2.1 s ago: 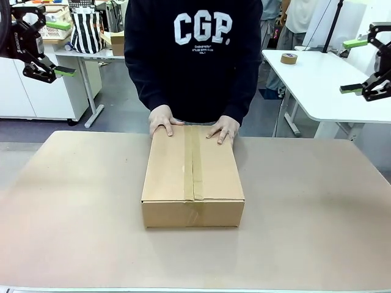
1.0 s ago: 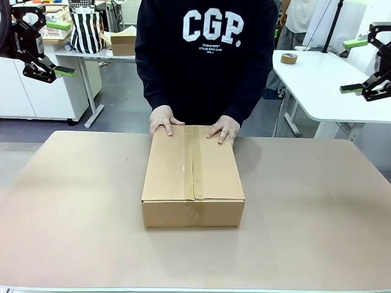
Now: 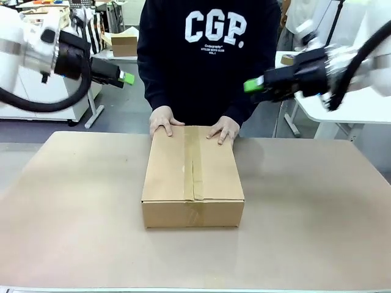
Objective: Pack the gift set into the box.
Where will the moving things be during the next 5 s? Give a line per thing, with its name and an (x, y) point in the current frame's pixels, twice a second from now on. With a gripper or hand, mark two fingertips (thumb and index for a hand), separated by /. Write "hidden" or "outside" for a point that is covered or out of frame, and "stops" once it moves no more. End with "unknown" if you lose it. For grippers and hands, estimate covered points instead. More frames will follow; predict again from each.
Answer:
hand on the left: (185, 124)/(170, 136) (184, 123)/(169, 135) (185, 123)/(170, 135) (185, 123)/(170, 135) (185, 123)/(170, 135) (184, 123)/(169, 135) (185, 123)/(170, 135) (185, 123)/(169, 135) (185, 124)/(169, 135) (185, 124)/(169, 136) (203, 109)/(199, 117)
hand on the right: (206, 137)/(220, 144) (207, 136)/(220, 143) (208, 136)/(221, 143) (208, 136)/(221, 143) (207, 136)/(220, 143) (206, 137)/(219, 143) (207, 137)/(220, 143) (207, 137)/(219, 143) (207, 137)/(220, 143) (207, 137)/(220, 143) (236, 122)/(243, 129)
robot's left gripper: (136, 82)/(126, 82) (154, 99)/(143, 93) (162, 122)/(165, 112) (144, 159)/(159, 143) (153, 156)/(162, 139) (171, 166)/(175, 148) (170, 175)/(175, 156) stops
robot's right gripper: (246, 105)/(240, 93) (226, 132)/(220, 124) (225, 124)/(220, 128) (210, 131)/(212, 143) (209, 140)/(212, 155) (210, 159)/(216, 178) (212, 157)/(212, 175) (208, 157)/(208, 174) stops

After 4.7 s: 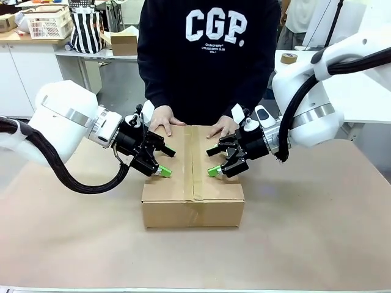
brown packing tape roll: (289, 59) (289, 59) (289, 59) (290, 58) (290, 52) (272, 46) (221, 69) (205, 78) (203, 82) (200, 85) (197, 100)
hand on the left: (186, 124)/(169, 136) (214, 108)/(214, 115) (239, 121)/(236, 130) (255, 111)/(252, 121) (257, 107)/(253, 117) (253, 88)/(252, 97) (217, 65)/(219, 77) (204, 70)/(205, 79) (203, 75)/(203, 80) (200, 76)/(199, 79) (201, 109)/(200, 114)
hand on the right: (207, 137)/(220, 143) (246, 117)/(250, 125) outside (277, 52)/(279, 57) (290, 47)/(290, 55) (270, 42)/(270, 53) (222, 61)/(221, 71) (210, 68)/(210, 74) (209, 71)/(208, 77) (205, 73)/(205, 78) (200, 90)/(204, 98)

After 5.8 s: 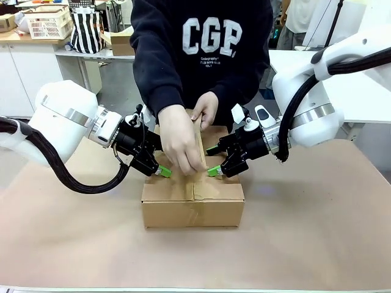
brown packing tape roll: (192, 124) (193, 126) (194, 128) (195, 129) (196, 127) (195, 118) (195, 112) (195, 107) (194, 110) (194, 115) (194, 121)
hand on the left: (201, 162)/(202, 170) (201, 183)/(200, 192) (201, 204)/(198, 213) (204, 195)/(200, 208) (213, 142)/(208, 162) (209, 123)/(208, 142) (205, 118)/(205, 133) (202, 116)/(203, 129) (200, 120)/(202, 130) (199, 125)/(201, 133) (197, 121)/(202, 134)
hand on the right: (192, 119)/(202, 129) (195, 122)/(203, 133) (197, 126)/(204, 136) (198, 125)/(205, 136) (198, 120)/(207, 133) (204, 115)/(205, 123) (205, 109)/(204, 116) (201, 104)/(203, 112) (198, 107)/(202, 117) (195, 111)/(200, 121) (192, 115)/(200, 123)

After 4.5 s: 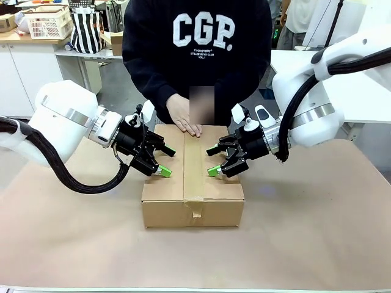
brown packing tape roll: (194, 115) (194, 121) (194, 121) (195, 121) (201, 119) (211, 118) (229, 118) (235, 119) (244, 120) (255, 126) hidden
hand on the left: (199, 125)/(201, 133) (197, 121)/(202, 134) (196, 123)/(202, 134) (195, 123)/(202, 134) (199, 138)/(201, 151) (204, 155)/(200, 169) (200, 136)/(200, 152) (194, 128)/(198, 139) (204, 145)/(201, 166) (208, 125)/(202, 146) outside
hand on the right: (195, 111)/(200, 121) (192, 115)/(200, 123) (190, 114)/(201, 124) (189, 112)/(202, 123) (194, 109)/(207, 123) (204, 108)/(216, 122) (219, 110)/(234, 121) (224, 110)/(240, 120) (234, 110)/(249, 118) (252, 115)/(260, 123) outside

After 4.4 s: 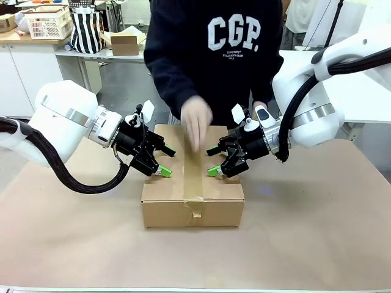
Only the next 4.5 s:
hand on the right: (252, 115)/(260, 123) outside outside outside outside outside (243, 135)/(250, 137) stops
robot's left gripper: (170, 174)/(175, 155) (170, 174)/(175, 155) (170, 174)/(175, 155) (170, 174)/(175, 155) (170, 174)/(175, 155) (169, 164)/(174, 150) (114, 130)/(122, 137) (42, 130)/(46, 146) (60, 125)/(63, 138) (58, 124)/(61, 138)
robot's right gripper: (207, 156)/(208, 173) (207, 156)/(208, 173) (207, 156)/(208, 173) (207, 156)/(208, 173) (207, 156)/(208, 173) (211, 149)/(213, 161) (267, 136)/(269, 127) (338, 154)/(329, 134) (322, 159)/(314, 140) (323, 159)/(315, 140)

